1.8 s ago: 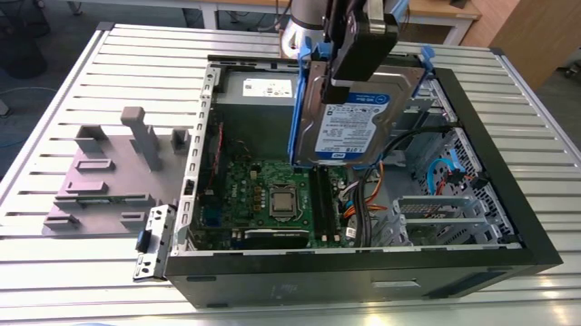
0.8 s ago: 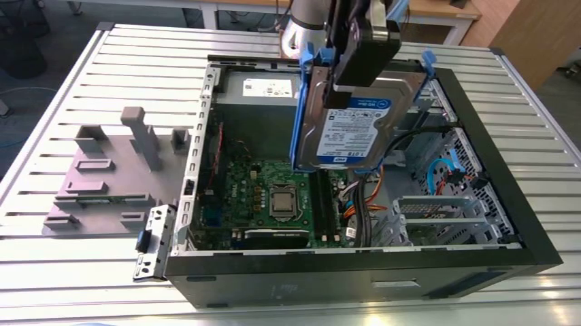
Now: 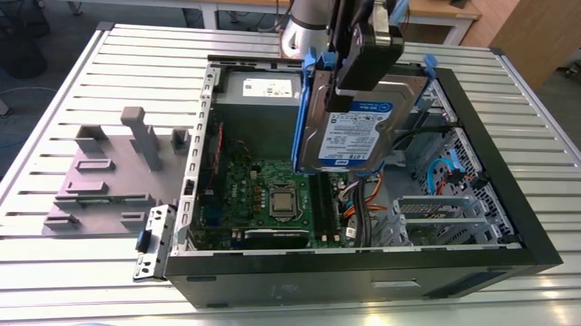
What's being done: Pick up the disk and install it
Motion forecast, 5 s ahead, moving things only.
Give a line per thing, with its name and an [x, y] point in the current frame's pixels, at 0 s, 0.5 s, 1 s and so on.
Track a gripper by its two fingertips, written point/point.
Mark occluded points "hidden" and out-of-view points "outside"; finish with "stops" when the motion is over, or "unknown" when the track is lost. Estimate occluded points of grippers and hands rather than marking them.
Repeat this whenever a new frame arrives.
hard disk in blue caddy: [357, 119] [361, 121] [366, 123] [370, 125] [375, 128] [381, 132] [388, 136] [396, 140] [405, 144] [414, 148] [428, 152]
gripper: [334, 90]/[337, 108] [336, 92]/[340, 111] [342, 95]/[345, 113] [349, 97]/[353, 116] [351, 100]/[355, 119] [355, 105]/[360, 125] [366, 111]/[371, 132] [376, 116]/[381, 137] [386, 120]/[392, 141] [398, 123]/[405, 145] [414, 126]/[422, 148]

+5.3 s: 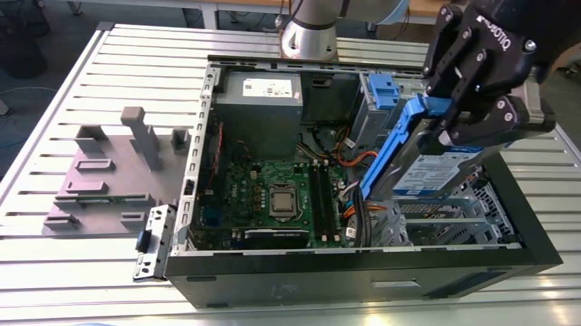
hard disk in blue caddy: [436, 154] [445, 157] [453, 160] [462, 164] [470, 167] [471, 168] [470, 169] [469, 170] [468, 172] stops
gripper: [423, 128]/[431, 150] [437, 132]/[445, 154] [450, 136]/[460, 159] [463, 140]/[473, 163] [471, 144]/[482, 166] [471, 145]/[481, 167] [470, 146]/[480, 169] [470, 148]/[480, 171] [469, 150]/[480, 173] [467, 153]/[478, 175] [466, 154]/[476, 177]

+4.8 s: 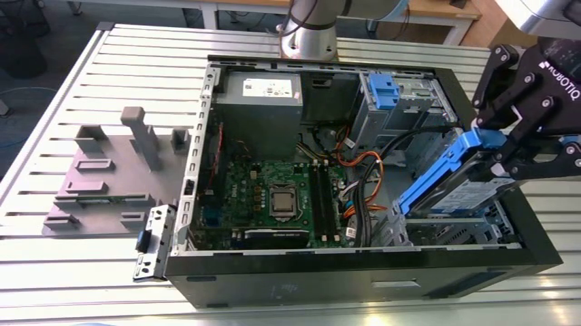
hard disk in blue caddy: [466, 174] [465, 175] [465, 176] [454, 188] [438, 206] [430, 215] stops
gripper: [467, 154]/[477, 176] [465, 155]/[475, 177] [465, 156]/[475, 178] [465, 156]/[475, 178] [464, 152]/[477, 181] [464, 153]/[477, 181] [465, 157]/[474, 177] [469, 166]/[470, 168] [469, 166]/[469, 167] [466, 169]/[467, 170] [462, 173]/[462, 173]

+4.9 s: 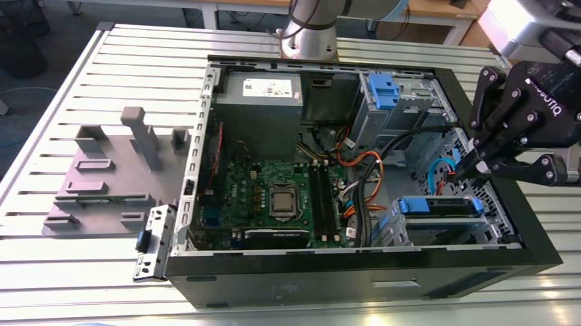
gripper: [463, 172]/[463, 173] [460, 175]/[460, 175] [459, 175]/[460, 176] [460, 180]/[460, 180] [460, 184]/[461, 184] [462, 188]/[462, 188] [461, 192]/[461, 192] [457, 195]/[457, 196] [452, 199]/[452, 199] [447, 202]/[447, 203] [444, 205]/[445, 206]

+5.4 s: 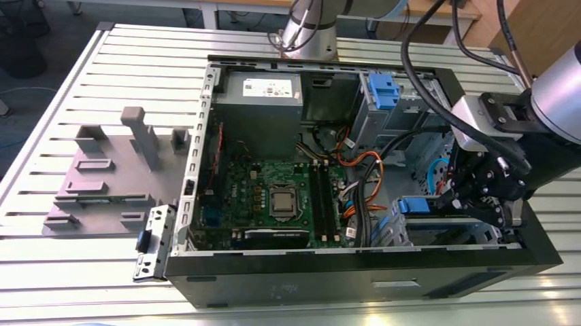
gripper: [444, 206]/[444, 206] [447, 202]/[447, 202] [456, 196]/[456, 196] [463, 193]/[464, 193] [473, 185]/[473, 186] [475, 183]/[475, 184] [475, 183]/[476, 183] [476, 182]/[476, 183] [476, 181]/[477, 184] [473, 174]/[480, 190] [472, 170]/[482, 194]

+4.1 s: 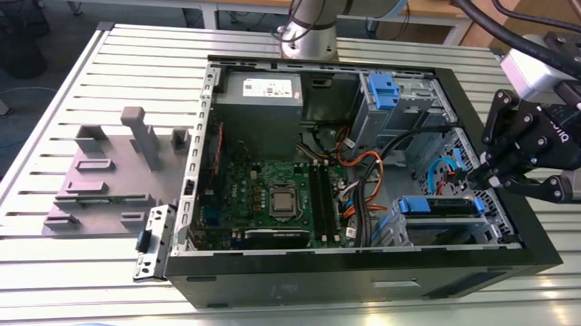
gripper: [475, 180]/[477, 185] [473, 173]/[481, 192] [472, 170]/[482, 194] [473, 170]/[483, 194] [475, 170]/[485, 194] [476, 170]/[486, 194] [477, 170]/[487, 194] stops

